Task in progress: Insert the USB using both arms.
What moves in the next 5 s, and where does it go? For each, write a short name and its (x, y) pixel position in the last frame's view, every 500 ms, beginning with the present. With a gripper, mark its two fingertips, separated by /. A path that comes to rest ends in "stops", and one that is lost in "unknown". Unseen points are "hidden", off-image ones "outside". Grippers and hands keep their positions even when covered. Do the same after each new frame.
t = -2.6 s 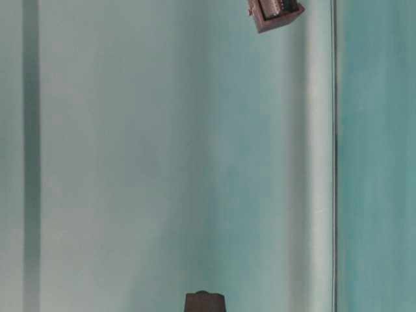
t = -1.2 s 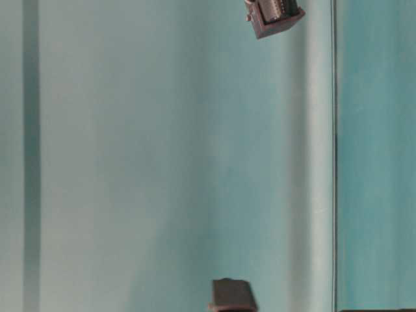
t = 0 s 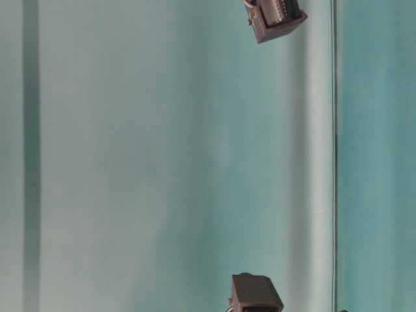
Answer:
black USB plug: hidden hidden hidden (285, 9) (278, 8) (266, 6) (255, 8) (248, 21) (241, 34) (241, 45) (259, 50)
black USB socket cable: hidden hidden hidden hidden hidden hidden (224, 244) (235, 212) (246, 180) (258, 155) (274, 145)
left gripper: outside outside outside outside outside outside outside outside outside (228, 37)/(253, 31) (246, 44)/(271, 35)
right gripper: outside outside outside outside outside outside (206, 252)/(244, 256) (217, 221)/(255, 224) (228, 190)/(266, 192) (241, 165)/(280, 166) (256, 153)/(296, 155)

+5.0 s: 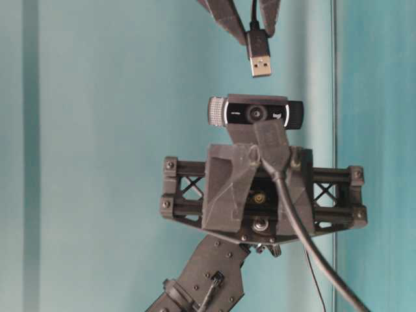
black USB plug: (258, 50) (267, 51) (271, 58) (276, 62) (282, 63) (286, 64) (293, 66) (298, 70) (300, 73) (300, 66) (301, 85)
black USB socket cable: (273, 148) (281, 126) (283, 120) (287, 114) (290, 107) (295, 102) (303, 103) (308, 108) (310, 110) (308, 103) (311, 125)
left gripper: (245, 44)/(270, 35) (253, 45)/(279, 36) (256, 52)/(283, 42) (261, 57)/(288, 47) (268, 60)/(295, 50) (272, 62)/(298, 52) (279, 68)/(306, 55) (285, 75)/(312, 61) (287, 79)/(314, 65) (279, 81)/(331, 59) (228, 58)/(292, 35)
right gripper: (255, 155)/(296, 157) (263, 133)/(303, 135) (265, 127)/(305, 129) (269, 119)/(308, 121) (272, 113)/(312, 115) (277, 108)/(316, 109) (285, 106)/(325, 107) (289, 110)/(330, 110) (291, 110)/(332, 111) (290, 102)/(328, 103) (293, 128)/(329, 131)

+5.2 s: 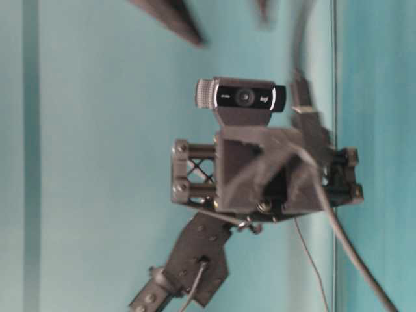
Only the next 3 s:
black USB plug: (301, 97) (358, 110) hidden hidden hidden hidden hidden
black USB socket cable: (313, 140) (367, 144) (404, 139) hidden hidden hidden hidden
right gripper: (296, 146)/(330, 150) (364, 144)/(371, 150) (406, 137)/(405, 144) outside outside outside (138, 171)/(144, 173)

